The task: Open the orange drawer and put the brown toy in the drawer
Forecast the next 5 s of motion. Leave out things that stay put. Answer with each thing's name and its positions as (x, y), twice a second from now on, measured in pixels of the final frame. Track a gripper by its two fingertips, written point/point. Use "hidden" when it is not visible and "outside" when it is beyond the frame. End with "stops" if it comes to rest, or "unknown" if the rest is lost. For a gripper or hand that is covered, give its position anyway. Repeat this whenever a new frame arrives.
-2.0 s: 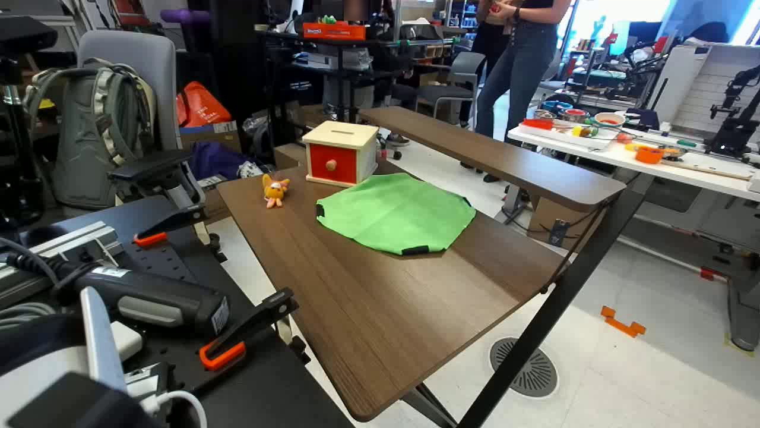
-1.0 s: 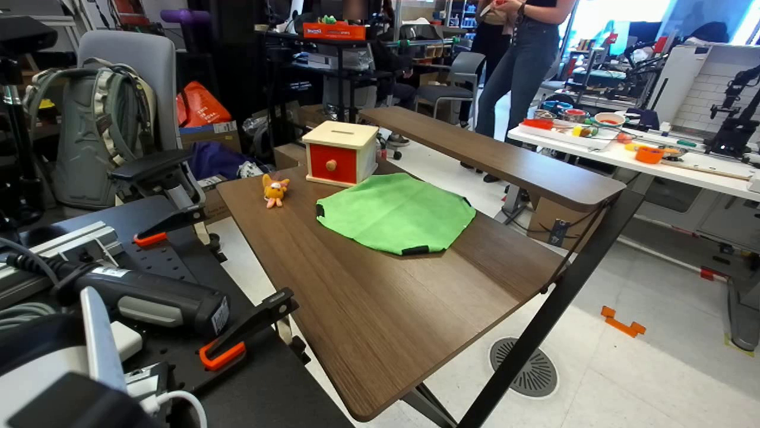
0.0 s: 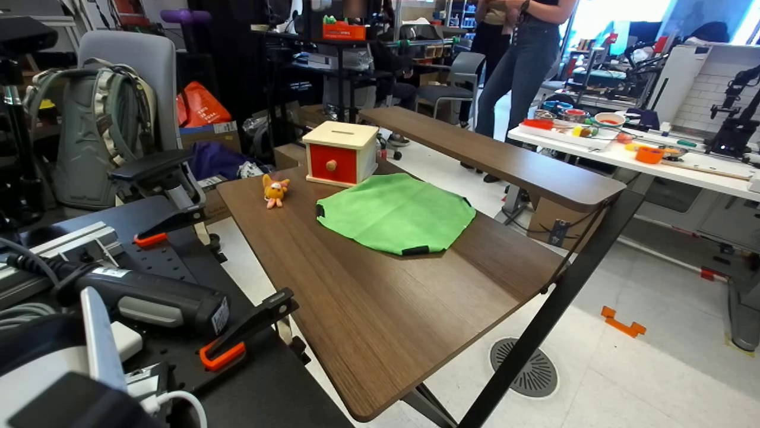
gripper: (314, 39)/(250, 21) (352, 101)/(302, 94) (360, 144)/(317, 140) (350, 157)/(310, 154) (348, 157)/(311, 154) (351, 162)/(315, 159) (352, 166)/(317, 162) (347, 170)/(312, 164) (346, 169)/(317, 162) (337, 172)/(327, 169) (334, 175)/(324, 172)

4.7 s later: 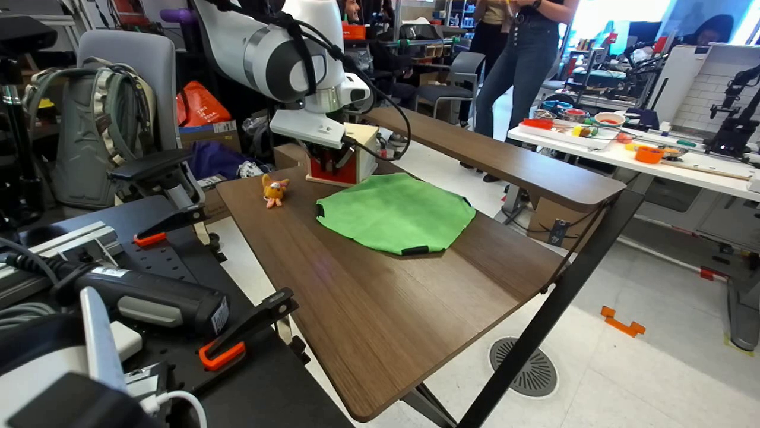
red-orange drawer with wooden knob: (336, 160) (331, 165) (327, 169) stops
gripper: (336, 172)/(326, 170) (331, 178)/(321, 175) (323, 187)/(313, 184) (320, 193)/(304, 188) (324, 196)/(289, 183) (303, 197)/(265, 185) (298, 193)/(261, 181) (285, 192)/(249, 181) (285, 189)/(249, 180) (288, 192)/(262, 185) (285, 195)/(277, 194)

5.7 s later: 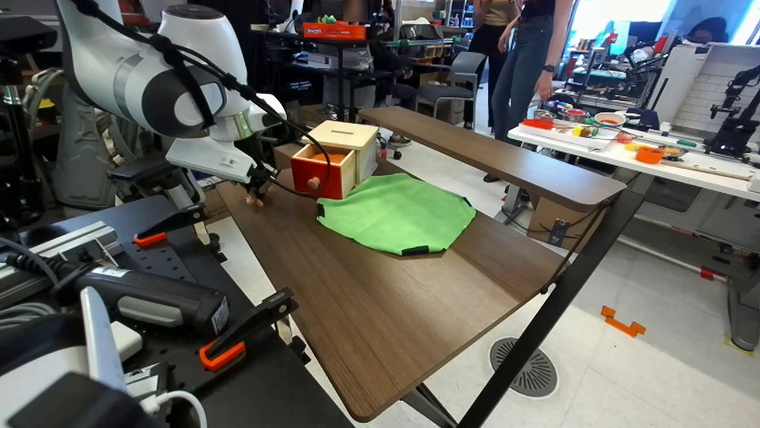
small brown plush toy: (256, 191) (259, 146) (282, 108) (313, 106) (323, 122) (324, 140) (323, 146) (327, 149) stops
gripper: (261, 196)/(255, 194) (262, 149)/(256, 147) (286, 110)/(280, 108) (317, 109)/(311, 107) (326, 128)/(321, 126) (328, 144)/(322, 142) (327, 154)/(321, 152) (333, 159)/(327, 157) (334, 166)/(329, 164) (338, 167)/(328, 164) (344, 165)/(316, 158)

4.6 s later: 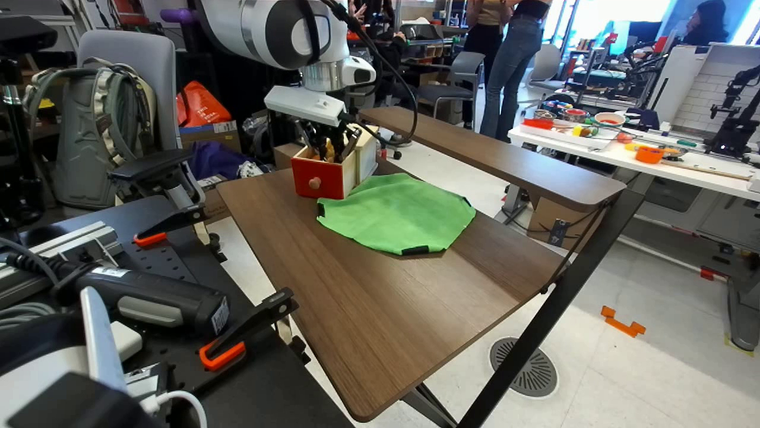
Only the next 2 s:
gripper: (340, 167)/(326, 163) (344, 164)/(312, 156) (340, 159)/(310, 151) (328, 144)/(293, 133) (308, 120)/(271, 107)

